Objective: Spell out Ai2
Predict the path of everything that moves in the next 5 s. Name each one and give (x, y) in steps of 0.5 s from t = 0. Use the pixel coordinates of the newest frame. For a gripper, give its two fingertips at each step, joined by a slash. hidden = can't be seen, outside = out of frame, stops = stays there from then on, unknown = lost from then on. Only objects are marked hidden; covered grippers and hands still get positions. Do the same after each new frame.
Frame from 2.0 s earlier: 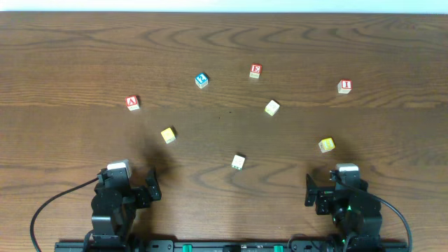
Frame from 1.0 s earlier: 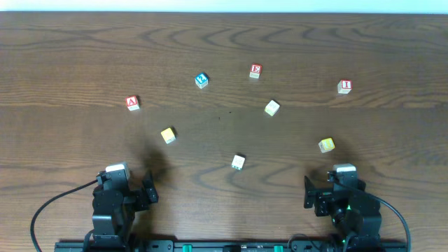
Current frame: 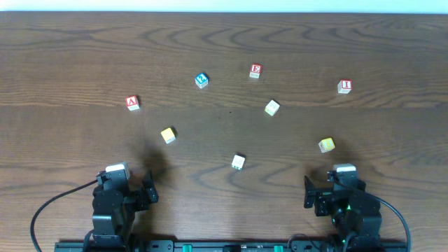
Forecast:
robot's right gripper: (306, 178)/(341, 174) (306, 178)/(341, 174) (306, 178)/(341, 174) (300, 164)/(322, 171) (308, 144)/(322, 150) (339, 104)/(358, 122) (360, 56)/(386, 72) (348, 58)/(378, 65) (337, 75)/(364, 80) (334, 84)/(353, 87) (340, 85)/(348, 87)

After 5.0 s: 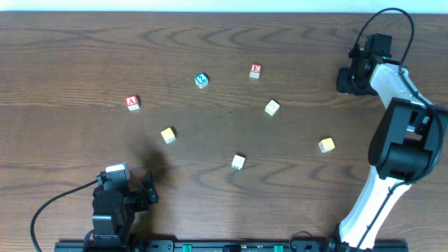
red letter I block: hidden (334, 85) (302, 73) hidden hidden hidden hidden hidden hidden (230, 111) (230, 111)
robot's right gripper: (340, 85)/(348, 87) (329, 84)/(337, 86) (260, 77)/(269, 76) (230, 106)/(238, 106) (229, 105)/(237, 105) (228, 109)/(236, 109) (226, 111)/(234, 111) (225, 110)/(236, 111) (222, 110)/(240, 111) (203, 79)/(229, 73) (191, 86)/(213, 68)

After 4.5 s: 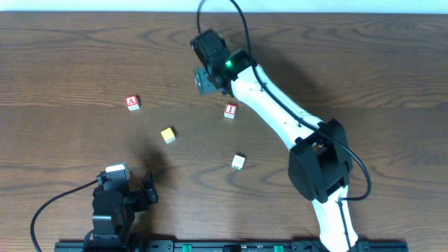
robot's right gripper: (203, 79)/(229, 73) (191, 86)/(213, 68) (193, 91)/(213, 74) (192, 89)/(208, 75) (194, 87)/(205, 78) (196, 85)/(202, 80) (198, 87)/(204, 82) (229, 69)/(237, 65) (248, 108)/(256, 107) (244, 114)/(252, 116) (243, 111)/(251, 112)

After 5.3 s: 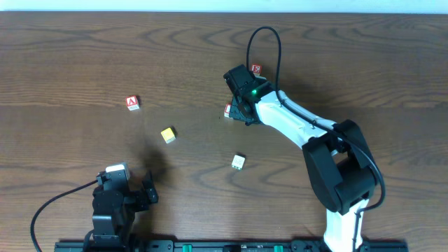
robot's left gripper: (116, 177)/(149, 172) (116, 177)/(149, 172) (116, 177)/(149, 172) (116, 177)/(149, 172) (116, 177)/(149, 172) (116, 177)/(149, 172) (116, 177)/(149, 172) (128, 179)/(153, 167) (125, 156)/(151, 148) (97, 131)/(133, 119) (112, 98)/(144, 91)
robot's right gripper: (242, 112)/(250, 114) (241, 112)/(251, 114) (239, 113)/(251, 115) (238, 111)/(252, 112) (239, 111)/(256, 111) (237, 74)/(258, 74) (239, 87)/(263, 82) (259, 149)/(290, 138) (255, 153)/(293, 138) (260, 138)/(299, 126) (271, 130)/(310, 122)

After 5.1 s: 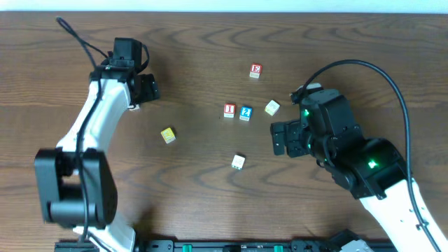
robot's left gripper: (116, 99)/(147, 92) (119, 107)/(148, 98) (126, 107)/(143, 101) (128, 106)/(138, 102) (129, 106)/(137, 103) (153, 101)/(160, 101) (195, 97)/(202, 99) (208, 102)/(215, 104) (207, 106)/(214, 108) (209, 110)/(216, 111) (208, 110)/(215, 112)
robot's right gripper: (272, 129)/(312, 121) (273, 128)/(312, 120) (273, 128)/(311, 120) (273, 128)/(311, 120) (272, 128)/(311, 120) (271, 123)/(310, 115) (271, 123)/(310, 115) (270, 121)/(309, 112) stops

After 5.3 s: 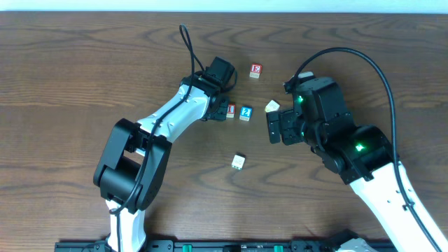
robot's left gripper: (205, 110)/(218, 112) (206, 103)/(221, 106) (193, 88)/(194, 88) (196, 97)/(196, 97) (196, 97)/(197, 97) (199, 98)/(199, 98) (198, 109)/(199, 109) (200, 107)/(200, 107) (207, 108)/(207, 107) (207, 107)/(207, 107) (212, 108)/(212, 108)
robot's right gripper: (268, 118)/(307, 109) (274, 116)/(296, 112) (268, 118)/(268, 118) (265, 118)/(265, 118) (258, 116)/(278, 109) (267, 113)/(267, 113) (259, 119)/(259, 119) (254, 116)/(254, 116) (252, 116)/(252, 116) (250, 115)/(250, 115) (248, 115)/(248, 115)

